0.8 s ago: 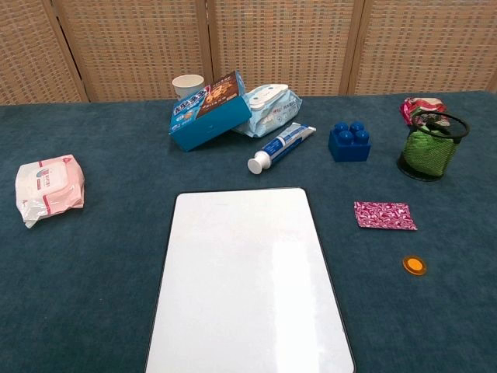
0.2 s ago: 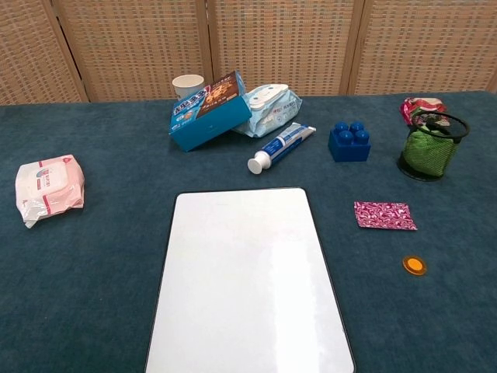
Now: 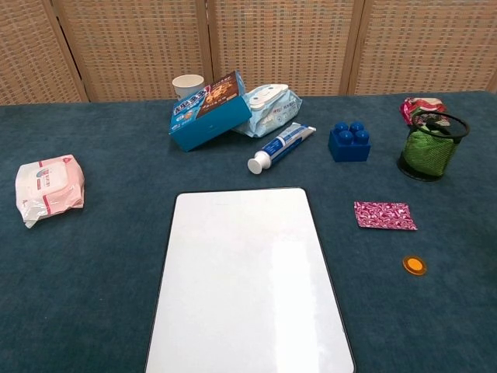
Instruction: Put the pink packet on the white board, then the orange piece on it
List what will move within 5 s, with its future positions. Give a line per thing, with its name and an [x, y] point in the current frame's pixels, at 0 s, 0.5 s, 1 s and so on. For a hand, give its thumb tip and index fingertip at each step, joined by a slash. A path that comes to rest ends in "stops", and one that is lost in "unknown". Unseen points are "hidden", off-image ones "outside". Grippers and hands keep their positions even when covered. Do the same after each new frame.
pink patterned packet: [385, 215] [385, 215] [385, 215] [385, 215] [385, 216] [379, 216] [353, 210] [301, 218] [265, 239] stops
silver and black robot hand: outside [417, 201]/[371, 145] [405, 222]/[367, 171] [400, 234]/[370, 190] [403, 235]/[378, 198] [397, 232]/[377, 202] [371, 226]/[353, 196] [322, 239]/[297, 194] [304, 250]/[266, 182] [367, 235]/[337, 195] [419, 270]/[390, 236]

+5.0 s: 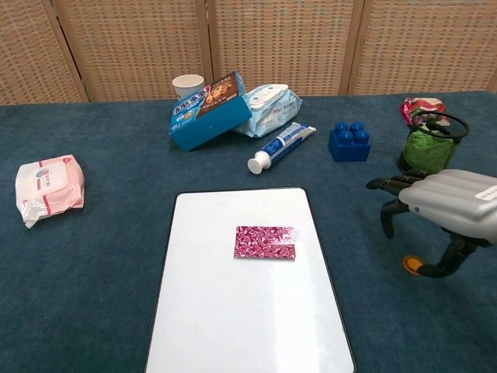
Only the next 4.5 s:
round orange piece: [415, 265] [415, 265] [415, 265] [413, 264] [398, 248] [334, 226] [278, 226] [259, 238] [261, 242] [261, 242]
silver and black robot hand: [419, 270]/[390, 236] [423, 274]/[398, 247] [420, 277]/[397, 253] [417, 277]/[397, 255] [397, 261]/[386, 242] [332, 238]/[323, 221] [275, 239]/[267, 222] [264, 249]/[250, 227] [279, 223]/[262, 194] [488, 159]/[444, 58]

